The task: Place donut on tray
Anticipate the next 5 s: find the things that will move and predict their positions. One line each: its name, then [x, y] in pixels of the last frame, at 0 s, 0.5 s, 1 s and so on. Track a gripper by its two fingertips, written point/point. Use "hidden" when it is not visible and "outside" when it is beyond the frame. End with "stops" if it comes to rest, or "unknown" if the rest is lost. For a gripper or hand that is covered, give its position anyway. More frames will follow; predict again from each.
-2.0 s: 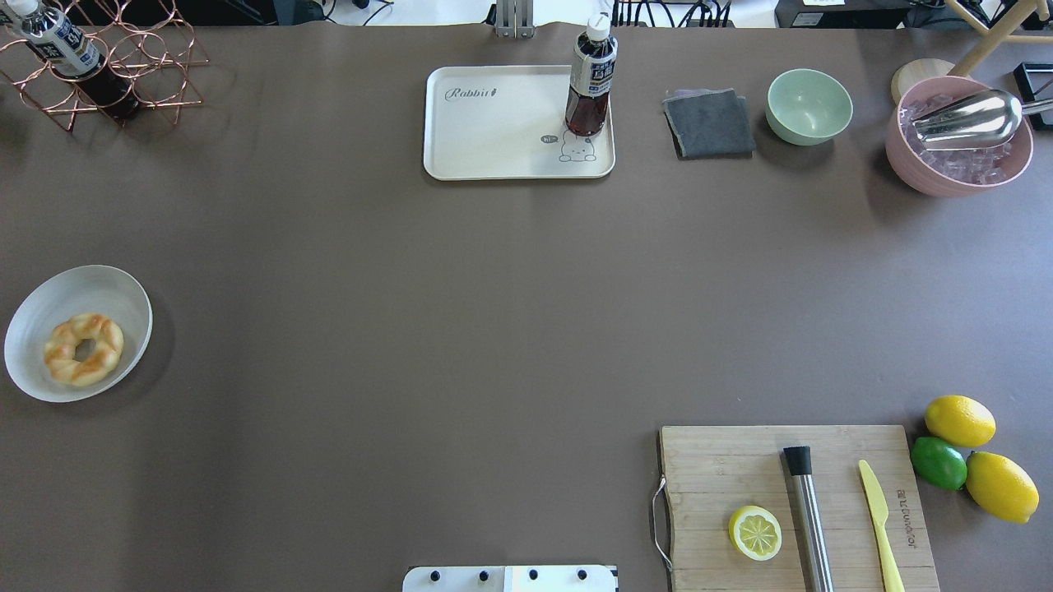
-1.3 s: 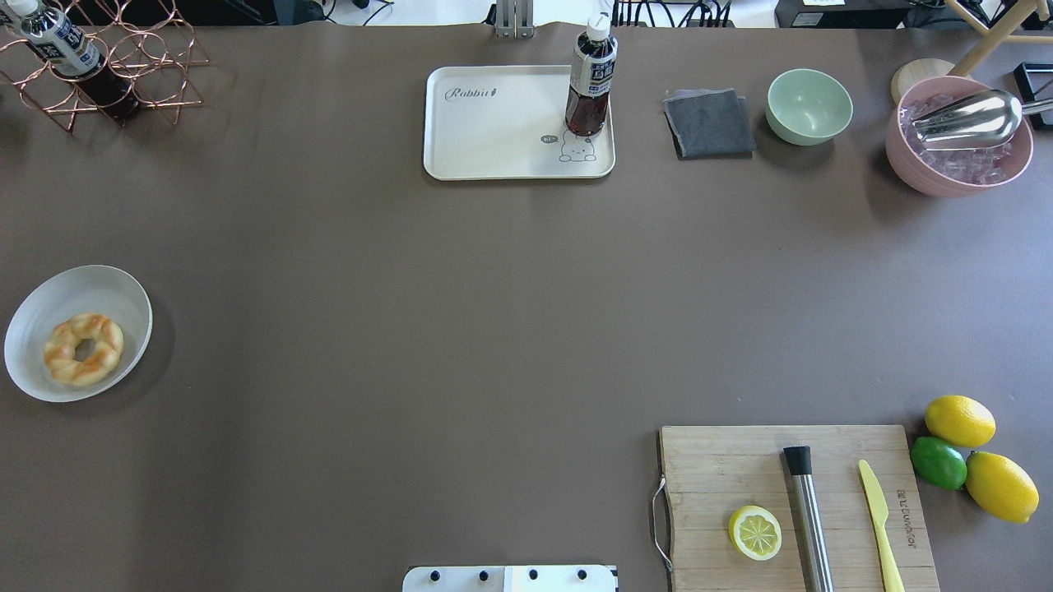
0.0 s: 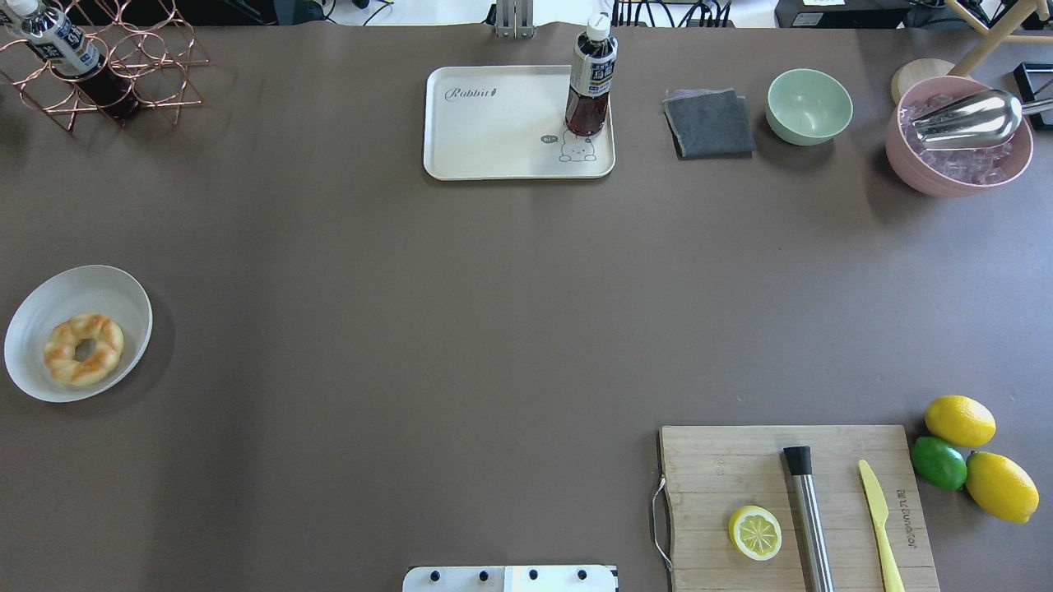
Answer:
robot's left gripper: outside outside outside outside outside outside outside outside outside outside outside/[21, 336]

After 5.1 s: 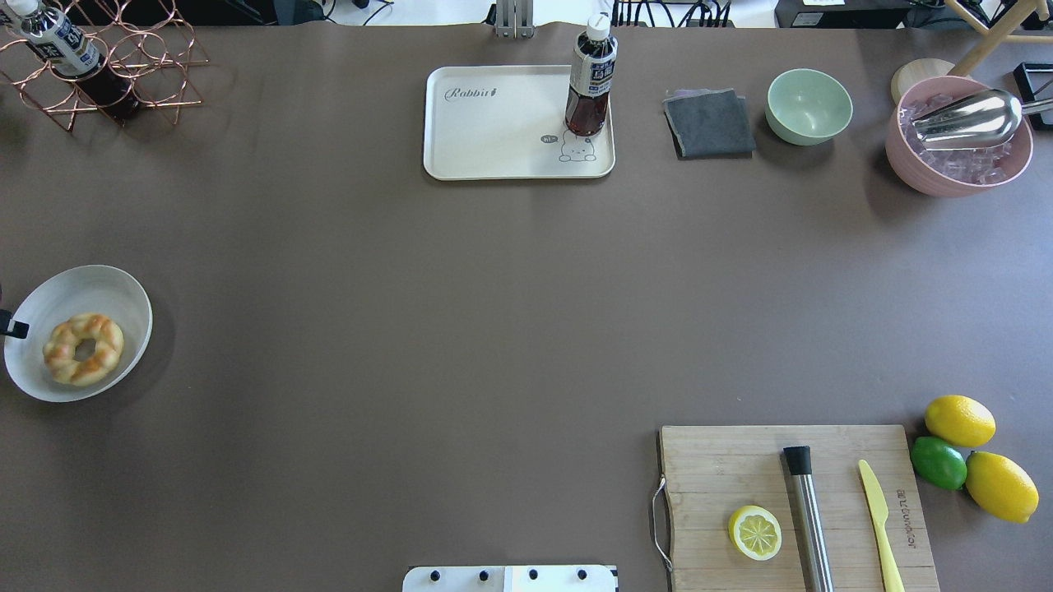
white plate: [77, 334] [77, 334] [88, 330] [144, 285] [249, 216] [380, 140] [438, 113] [476, 102] [485, 105] [495, 110] [495, 117]
golden donut: [84, 350] [84, 350] [93, 346] [151, 301] [255, 230] [385, 151] [443, 124] [483, 114] [492, 116] [502, 121] [503, 127]
robot's left gripper: outside/[22, 336] [4, 342]/[30, 340] [26, 337]/[29, 337] [65, 317]/[67, 317] [182, 229]/[184, 228] [322, 172]/[324, 170] [398, 140]/[400, 139] [439, 141]/[441, 139] [449, 145]/[451, 143] [440, 155]/[459, 136] [375, 160]/[410, 129]

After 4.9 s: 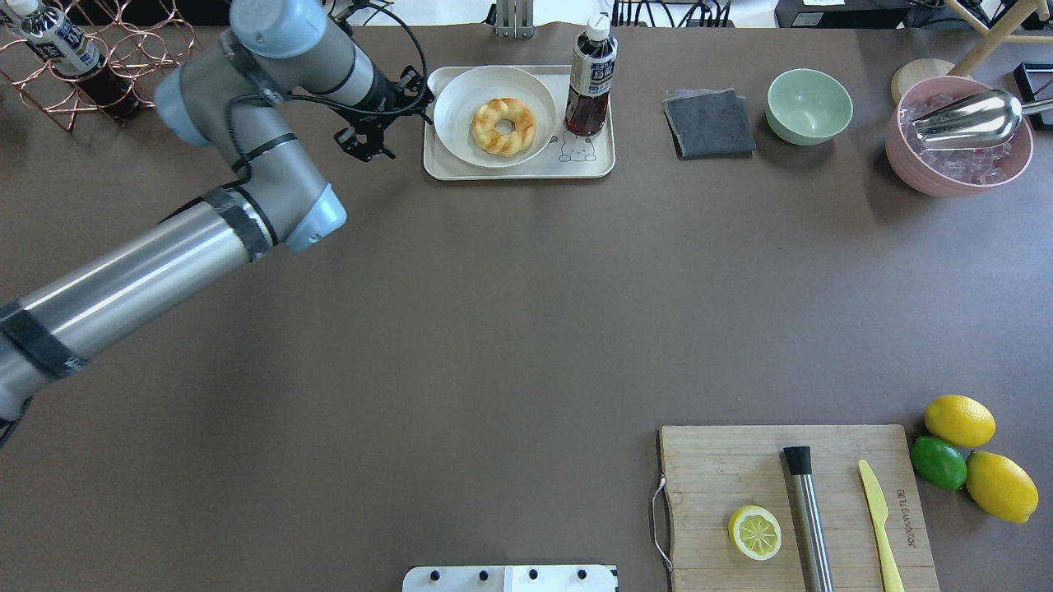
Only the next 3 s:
robot's left gripper: [391, 155]/[425, 125] [235, 198]/[284, 172] [0, 248]/[65, 248] outside outside outside outside

